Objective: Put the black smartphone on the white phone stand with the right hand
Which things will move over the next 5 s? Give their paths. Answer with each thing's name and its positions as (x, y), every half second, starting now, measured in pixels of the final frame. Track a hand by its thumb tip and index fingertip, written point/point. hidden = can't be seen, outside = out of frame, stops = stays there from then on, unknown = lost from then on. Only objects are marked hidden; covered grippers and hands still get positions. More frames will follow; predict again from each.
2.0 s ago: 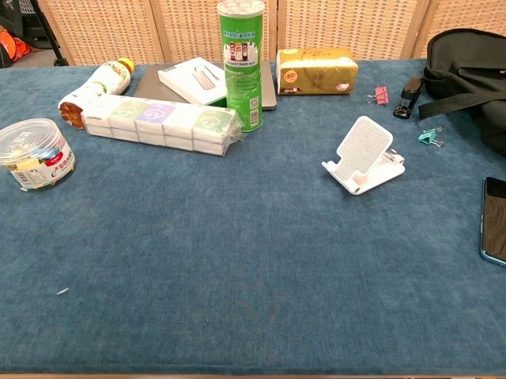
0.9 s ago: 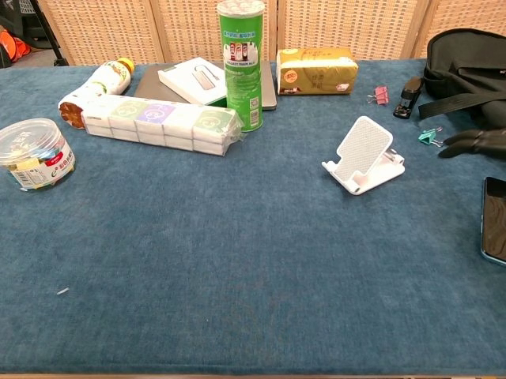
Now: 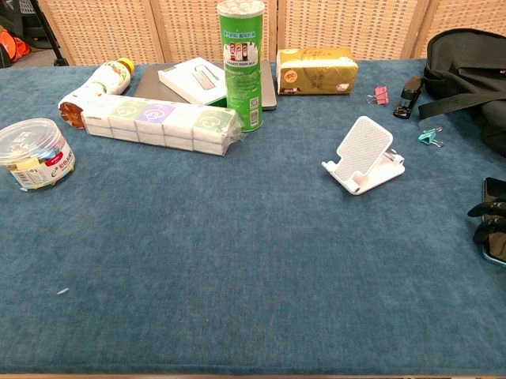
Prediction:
black smartphone: (501, 223) (504, 207) hidden hidden hidden hidden hidden hidden hidden hidden hidden

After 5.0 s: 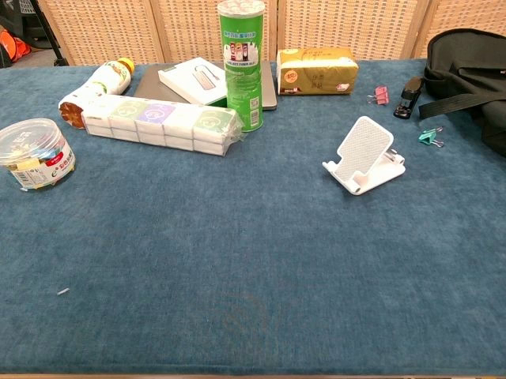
black smartphone: hidden hidden (504, 114) (475, 49) (410, 51) (391, 70) (389, 82) (385, 96) (376, 104) (369, 116) (365, 123)
five-fingered robot hand: outside outside outside (504, 51)/(462, 24) (444, 72)/(390, 32) (419, 77)/(376, 39) (415, 89)/(372, 48) (410, 103)/(368, 59) (400, 110)/(364, 65) (391, 121)/(365, 81) (385, 127)/(362, 90)

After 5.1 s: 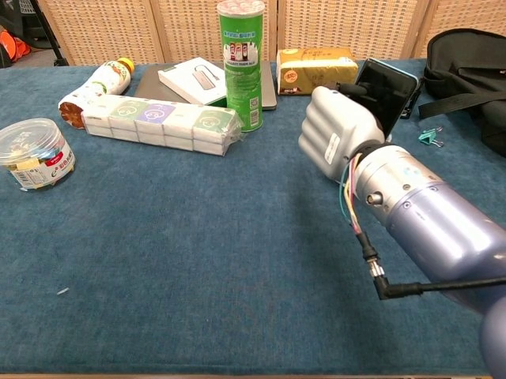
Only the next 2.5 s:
black smartphone: (364, 124) (364, 124) (365, 126) (374, 129) stops
five-fingered robot hand: (383, 128)/(361, 91) (382, 131)/(359, 92) (383, 135)/(358, 95) (382, 131)/(335, 85) (385, 94)/(336, 37) outside

